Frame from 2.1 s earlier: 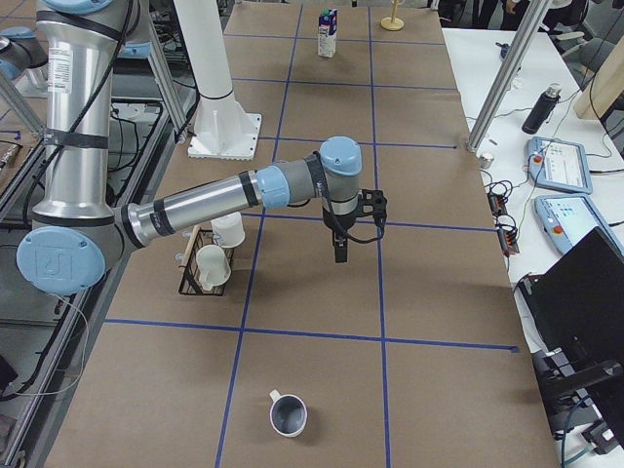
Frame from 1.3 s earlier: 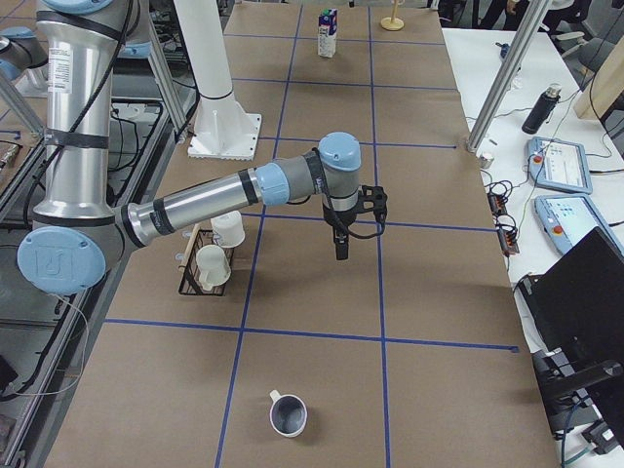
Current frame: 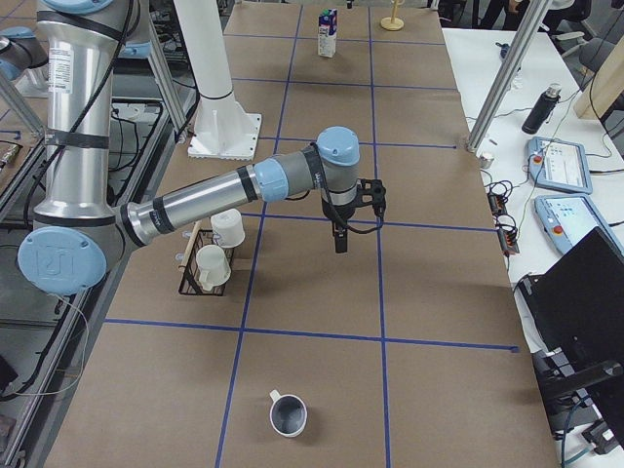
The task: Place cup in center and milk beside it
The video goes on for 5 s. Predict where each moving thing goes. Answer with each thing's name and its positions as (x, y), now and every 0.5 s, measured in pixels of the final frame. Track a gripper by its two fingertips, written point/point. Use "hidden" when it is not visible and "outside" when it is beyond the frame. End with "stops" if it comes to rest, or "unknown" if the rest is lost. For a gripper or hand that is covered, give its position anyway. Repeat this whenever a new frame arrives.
robot's right gripper: (338, 223)/(341, 252) (337, 251)/(343, 281) (343, 315)/(351, 351) (344, 357)/(351, 397) (334, 366)/(341, 406) (322, 385)/(329, 426) (299, 393)/(306, 433) (297, 394)/(304, 434) (294, 398)/(301, 438) (285, 407)/(293, 447) (284, 414)/(290, 451)

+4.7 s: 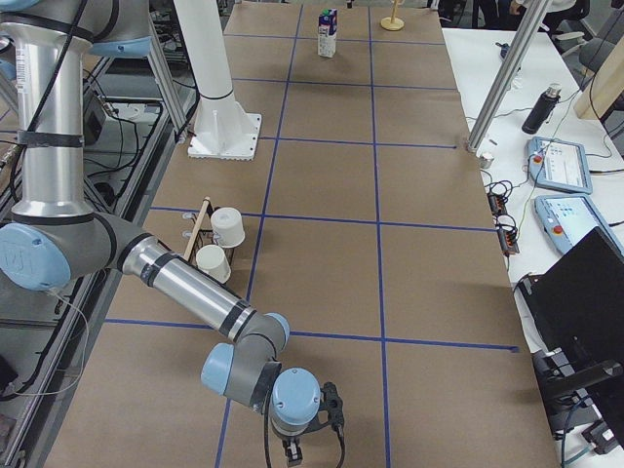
white mug with dark interior: hidden hidden hidden hidden hidden (386, 200) (369, 144) (363, 132) (369, 132) (376, 134) (377, 134)
robot's right gripper: (284, 410)/(291, 450) (284, 417)/(289, 449) (288, 431)/(289, 436) (319, 407)/(319, 410) (380, 303)/(380, 304) (394, 199)/(395, 200) (374, 147)/(374, 148) (366, 132)/(367, 133) (374, 133)/(374, 134) (379, 134)/(380, 135) (381, 121)/(386, 133)

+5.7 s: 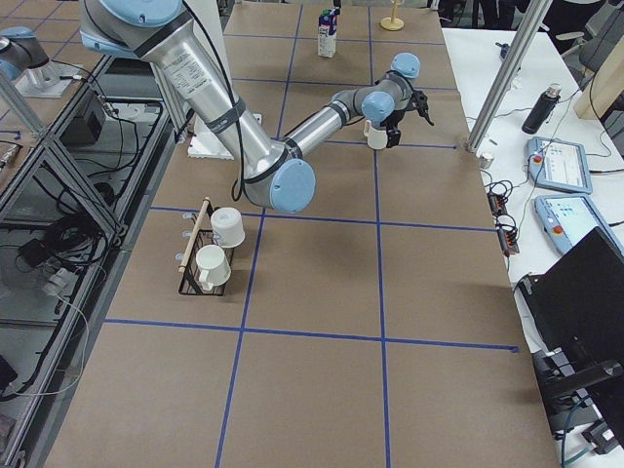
blue and white milk carton: (328, 33) (328, 33) (328, 33) (328, 33) (328, 33) (328, 33) (328, 33) (338, 34) (359, 37) (371, 54) (380, 76)
robot's left gripper: (338, 11)/(336, 17) (337, 12)/(335, 19) (336, 11)/(332, 19) (330, 14)/(326, 22) (329, 17)/(325, 25) (331, 18)/(327, 26) (332, 20)/(328, 27) (333, 20)/(330, 25) (361, 20)/(360, 26) (382, 55)/(386, 62) (393, 83)/(397, 90)
robot's right gripper: (382, 127)/(389, 147) (380, 134)/(386, 153) (380, 138)/(386, 158) (378, 142)/(384, 162) (377, 143)/(383, 163) (374, 150)/(380, 170) (374, 151)/(380, 171) (375, 151)/(382, 172) (351, 179)/(354, 203) (336, 200)/(335, 226) (335, 203)/(333, 229)

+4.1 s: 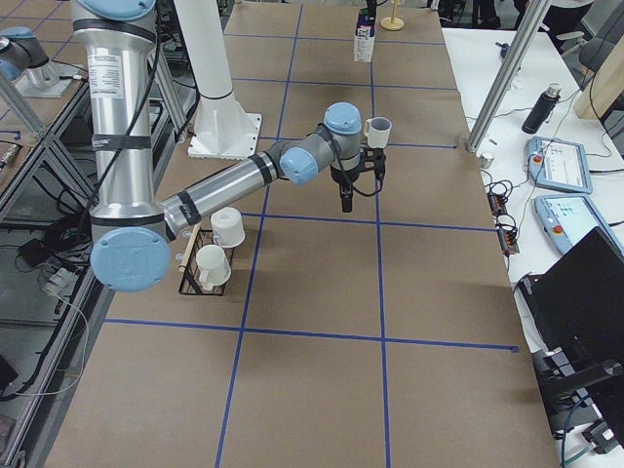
blue and white milk carton: (364, 37) (373, 59) (382, 81) (392, 103) (394, 108) stops
robot's left gripper: (368, 24)/(369, 29) (386, 65)/(389, 72) (395, 85)/(399, 92) (395, 91)/(399, 98) (395, 83)/(402, 95) (380, 50)/(384, 60) (357, 18)/(356, 28) (343, 9)/(341, 17) stops
robot's right gripper: (346, 186)/(347, 211) (336, 202)/(334, 228) (335, 203)/(333, 229) (334, 204)/(333, 230) (335, 203)/(333, 229) (338, 200)/(337, 225) (342, 201)/(340, 227) (343, 208)/(342, 234) (341, 212)/(342, 238) (341, 212)/(343, 238) (337, 225)/(343, 252)

